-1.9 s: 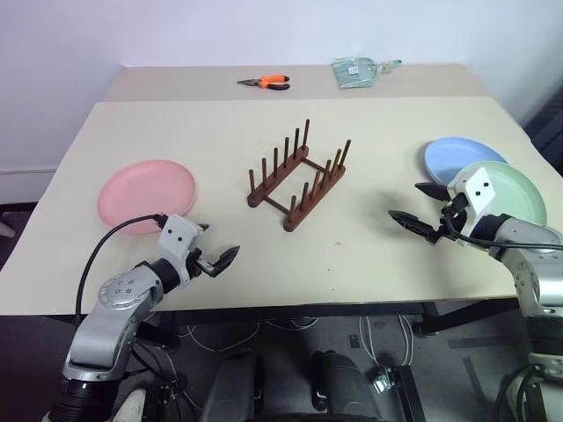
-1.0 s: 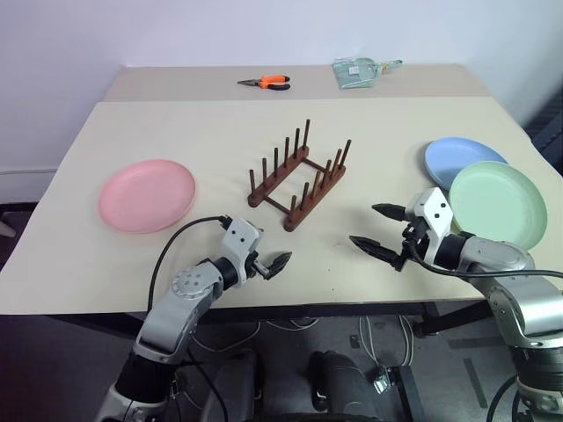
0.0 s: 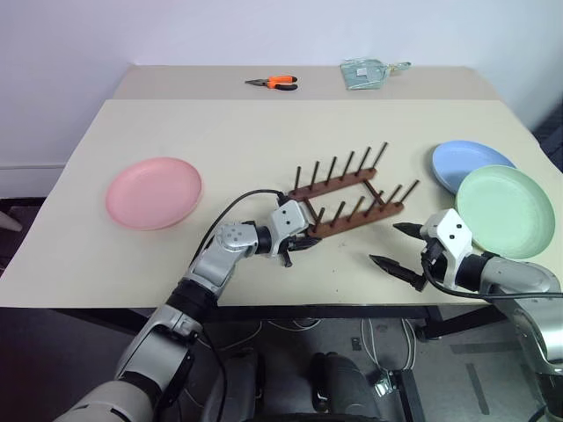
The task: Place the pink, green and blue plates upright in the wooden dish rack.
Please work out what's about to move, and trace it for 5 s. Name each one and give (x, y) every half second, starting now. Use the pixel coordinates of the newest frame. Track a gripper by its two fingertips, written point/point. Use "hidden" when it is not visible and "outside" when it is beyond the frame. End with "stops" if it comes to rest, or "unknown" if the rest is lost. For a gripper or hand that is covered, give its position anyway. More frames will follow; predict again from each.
wooden dish rack: (349, 195) (356, 199) (351, 186) (345, 173) (342, 170) (347, 171) stops
pink plate: (154, 193) (149, 195) (145, 197) (142, 199) (142, 198) (153, 190) (189, 151) (288, 118) (309, 111) (394, 77) (411, 102)
green plate: (506, 212) (501, 209) (495, 207) (489, 205) (487, 203) (491, 206) stops
blue plate: (475, 171) (470, 168) (465, 167) (459, 166) (456, 164) (461, 166) stops
left gripper: (301, 214)/(322, 239) (304, 210)/(314, 244) (298, 205)/(312, 230) (292, 200)/(310, 216) (236, 200)/(253, 216) (172, 193)/(182, 204) (141, 147)/(146, 152) (231, 98)/(238, 98) (211, 70)/(242, 58) (233, 155)/(258, 165) (261, 193)/(281, 212)
right gripper: (392, 225)/(369, 256) (402, 235)/(383, 258) (394, 218)/(380, 234) (386, 202)/(377, 211) (356, 208)/(344, 230) (333, 209)/(319, 240) (315, 182)/(298, 226) (302, 149)/(295, 190) (305, 149)/(307, 162) (392, 95)/(389, 98) (413, 101)/(407, 103)

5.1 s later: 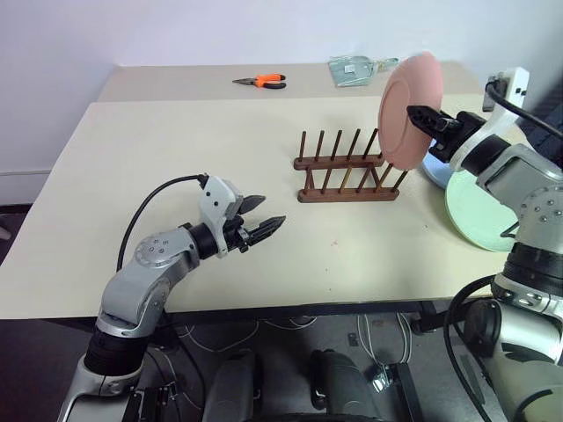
pink plate: (410, 111) (410, 145) (398, 144) (403, 145) (404, 145) (404, 145) (404, 145) (402, 144) (396, 143) stops
green plate: (494, 207) (496, 207) (490, 203) (495, 198) (446, 149) (362, 76) (365, 118) (362, 135) (355, 139) stops
blue plate: (463, 164) (466, 164) (460, 164) (472, 158) (461, 166) (463, 168) (462, 167) (462, 166) (458, 164) (460, 164) (535, 42)
left gripper: (266, 197)/(286, 216) (272, 206)/(292, 225) (279, 209)/(297, 229) (279, 210)/(297, 230) (280, 209)/(298, 229) (281, 207)/(299, 228) (278, 210)/(296, 231) (278, 210)/(297, 230) (280, 207)/(299, 228) (279, 207)/(297, 229) (248, 186)/(270, 204)
right gripper: (413, 106)/(406, 108) (444, 95)/(419, 98) (476, 195)/(449, 209) (470, 198)/(459, 209) (430, 151)/(424, 156) (367, 72)/(360, 75) (377, 90)/(366, 92) (404, 110)/(385, 117) (448, 163)/(425, 179) (448, 176)/(442, 183) (497, 75)/(489, 78)

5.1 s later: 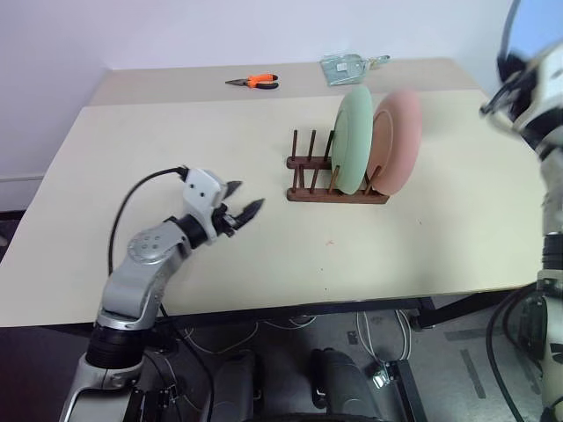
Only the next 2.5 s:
blue plate: (550, 18) (351, 50) (318, 113) (315, 138) stops
left gripper: (242, 182)/(265, 199) (220, 189)/(241, 205) (228, 196)/(249, 212) (227, 199)/(247, 216) (213, 210)/(234, 226) (215, 218)/(235, 235)
right gripper: (507, 55)/(499, 57) (358, 46)/(350, 48) (324, 97)/(316, 99) (333, 113)/(323, 119) (410, 182)/(395, 197) (442, 214)/(424, 231)

